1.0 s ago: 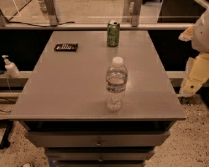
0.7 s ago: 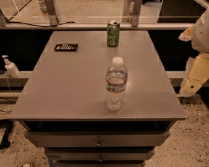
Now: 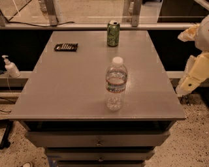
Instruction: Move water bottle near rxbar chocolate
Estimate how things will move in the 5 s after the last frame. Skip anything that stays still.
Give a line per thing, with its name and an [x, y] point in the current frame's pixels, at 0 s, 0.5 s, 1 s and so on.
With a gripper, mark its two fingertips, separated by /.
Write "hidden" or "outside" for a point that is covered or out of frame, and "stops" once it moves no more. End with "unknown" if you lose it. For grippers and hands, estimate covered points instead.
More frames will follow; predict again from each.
clear plastic water bottle: [116, 85] [116, 85] [116, 85] [116, 85] [116, 82] [115, 77] [115, 72] [114, 67] [113, 66] [109, 58] [105, 46]
robot gripper: [179, 38]/[178, 92] [155, 52]/[153, 103] [133, 59]/[129, 108] [114, 63]/[107, 103] [107, 62]/[100, 92] [104, 60]/[99, 82] [102, 58]/[97, 73] [101, 53]/[96, 68] [100, 52]/[95, 67] [98, 45]/[92, 58] [97, 33]/[89, 43]

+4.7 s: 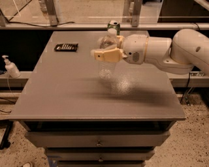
clear plastic water bottle: [108, 54] [104, 41] [99, 31] [94, 30] [89, 30] [86, 32] [85, 33] [85, 33] [75, 34] [65, 35] [65, 37]
robot gripper: [98, 41]/[92, 53] [96, 29]/[88, 38] [92, 20]/[84, 28] [88, 19]/[80, 26] [83, 20]/[75, 25] [80, 21]/[72, 26] [79, 21]/[71, 27] [79, 21]/[71, 27] [82, 23]/[72, 30] [86, 25]/[72, 33] [89, 24]/[75, 33]

